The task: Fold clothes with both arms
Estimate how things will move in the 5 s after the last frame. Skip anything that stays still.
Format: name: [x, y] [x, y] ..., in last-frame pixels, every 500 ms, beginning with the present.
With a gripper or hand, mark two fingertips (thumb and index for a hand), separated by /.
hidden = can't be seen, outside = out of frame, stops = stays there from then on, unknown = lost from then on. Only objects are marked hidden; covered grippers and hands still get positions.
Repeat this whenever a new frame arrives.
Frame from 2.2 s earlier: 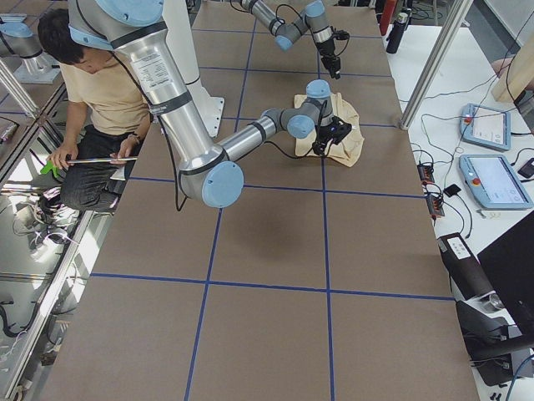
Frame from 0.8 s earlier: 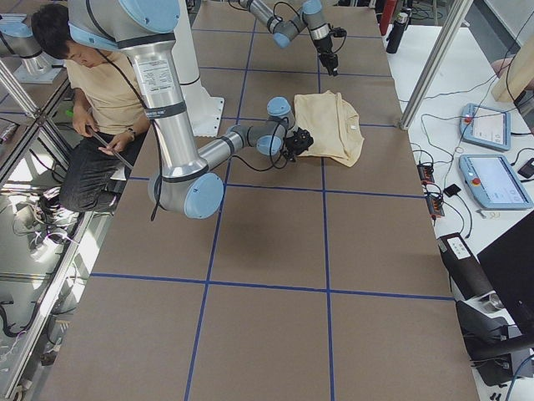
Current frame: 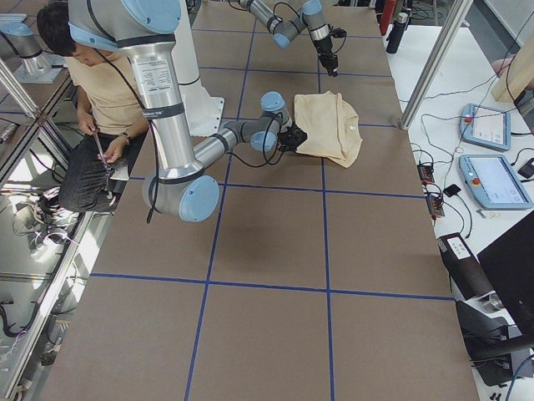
pale yellow shirt: [327, 129] [308, 131] [289, 134] [270, 136] [270, 136] [270, 136] [270, 136] [273, 133] [277, 131] [284, 127] [291, 123]
hand on the left: [95, 129]/[92, 134] [97, 133]/[93, 138] [98, 137]/[95, 142] [100, 141]/[96, 146] [100, 139]/[95, 144] stops
robot's left gripper: [331, 76]/[335, 77] [329, 74]/[332, 75] [311, 73]/[315, 73] [294, 83]/[298, 84] [280, 95]/[283, 97] [279, 98]/[282, 101] [280, 101]/[283, 103] [283, 103]/[284, 103] [301, 97]/[302, 97] [333, 95]/[333, 95] [337, 90]/[340, 91]
robot's right gripper: [294, 150]/[294, 150] [261, 134]/[260, 134] [225, 116]/[219, 120] [248, 107]/[230, 117] [274, 108]/[256, 120] [279, 112]/[262, 123] [280, 115]/[262, 126] [280, 116]/[262, 127] [280, 116]/[263, 127] [284, 111]/[267, 123] [282, 103]/[267, 115]

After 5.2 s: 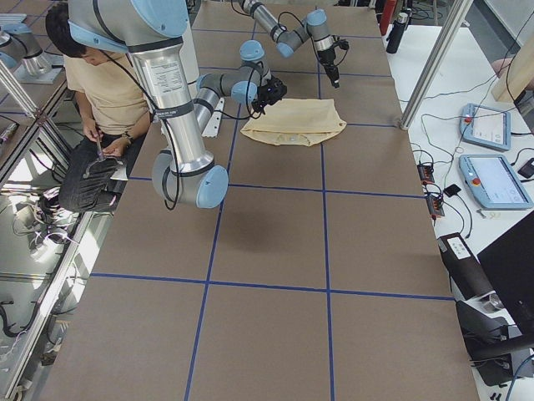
robot's right gripper: [277, 100]/[263, 113] [256, 107]/[251, 120] [246, 119]/[250, 128] [246, 122]/[250, 129] [248, 122]/[251, 128] [248, 123]/[252, 128] [250, 127]/[250, 127] [250, 128]/[250, 128] [243, 132]/[243, 132] [249, 132]/[249, 132] [252, 124]/[250, 133]

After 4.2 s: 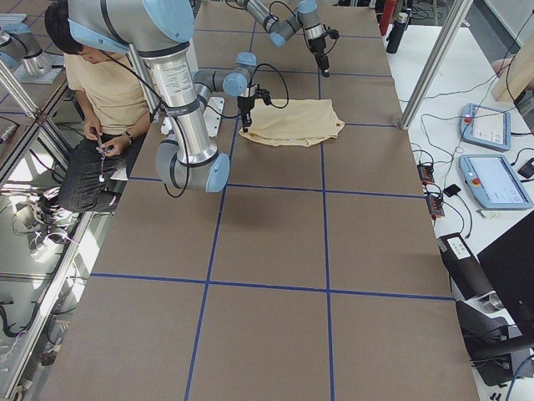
robot's right gripper: [245, 132]/[245, 132] [250, 129]/[251, 134] [257, 123]/[250, 132] [262, 126]/[252, 133] [258, 129]/[248, 135] [258, 131]/[248, 137] stops

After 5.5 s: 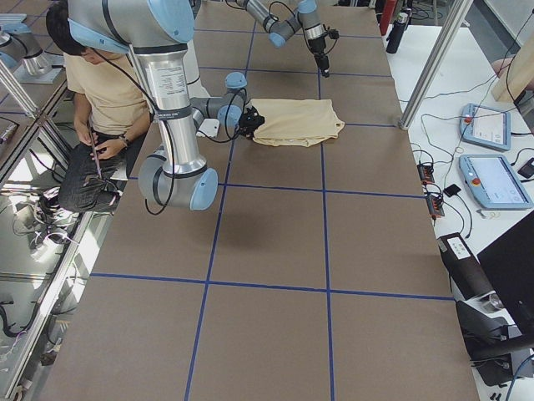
robot's left gripper: [325, 77]/[327, 78] [320, 78]/[323, 79] [283, 80]/[288, 80] [257, 92]/[265, 91] [252, 97]/[259, 98] [252, 100]/[258, 101] [253, 102]/[257, 102] [253, 102]/[253, 102] [246, 90]/[246, 90] [258, 81]/[258, 81] [281, 83]/[281, 83]
robot's right gripper: [253, 137]/[252, 138] [254, 135]/[253, 135] [253, 133]/[252, 134] [252, 132]/[252, 133] [252, 133]/[252, 133] [253, 133]/[252, 133] [253, 132]/[252, 133] [252, 132]/[252, 132] [250, 126]/[249, 126] [266, 119]/[265, 120] [287, 119]/[287, 119]

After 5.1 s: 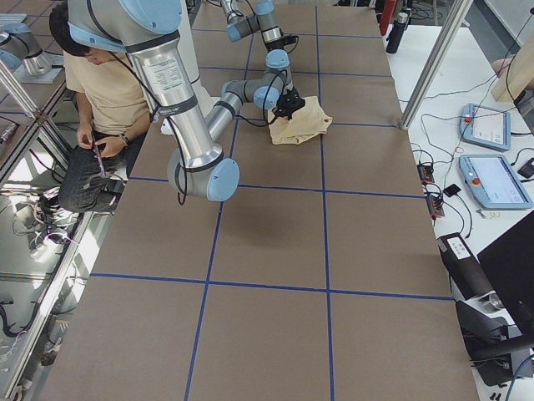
pale yellow shirt: [299, 119] [301, 119] [303, 119] [306, 119] [309, 119] stops
robot's left gripper: [284, 84]/[284, 84] [297, 85]/[297, 85] [308, 86]/[308, 86] [313, 91]/[313, 91] [317, 93]/[317, 93] [326, 89]/[330, 89] [331, 85]/[335, 85] [329, 79]/[332, 79] [329, 73]/[332, 73] stops
robot's right gripper: [289, 119]/[289, 119] [301, 122]/[300, 122] [311, 122]/[310, 123] [315, 126]/[315, 126] [322, 128]/[322, 128] [338, 123]/[331, 127] [346, 111]/[331, 122] [322, 115]/[313, 123] [315, 123]/[315, 123] [335, 123]/[335, 123] [353, 125]/[353, 125]

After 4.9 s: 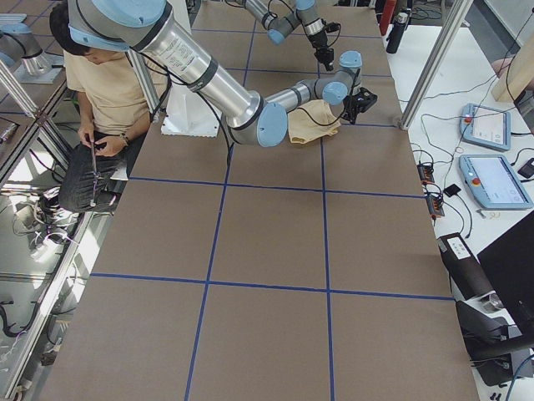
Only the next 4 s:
robot's left gripper: [329, 71]/[332, 71] [329, 64]/[331, 65] [329, 40]/[329, 40] [322, 13]/[321, 14] outside/[311, 1] outside/[307, 0] outside stops
robot's right gripper: [352, 124]/[352, 124] [353, 145]/[353, 145] [348, 184]/[348, 184] [325, 230]/[325, 235] [299, 249]/[300, 275] [295, 242]/[295, 270] [295, 238]/[295, 266] stops

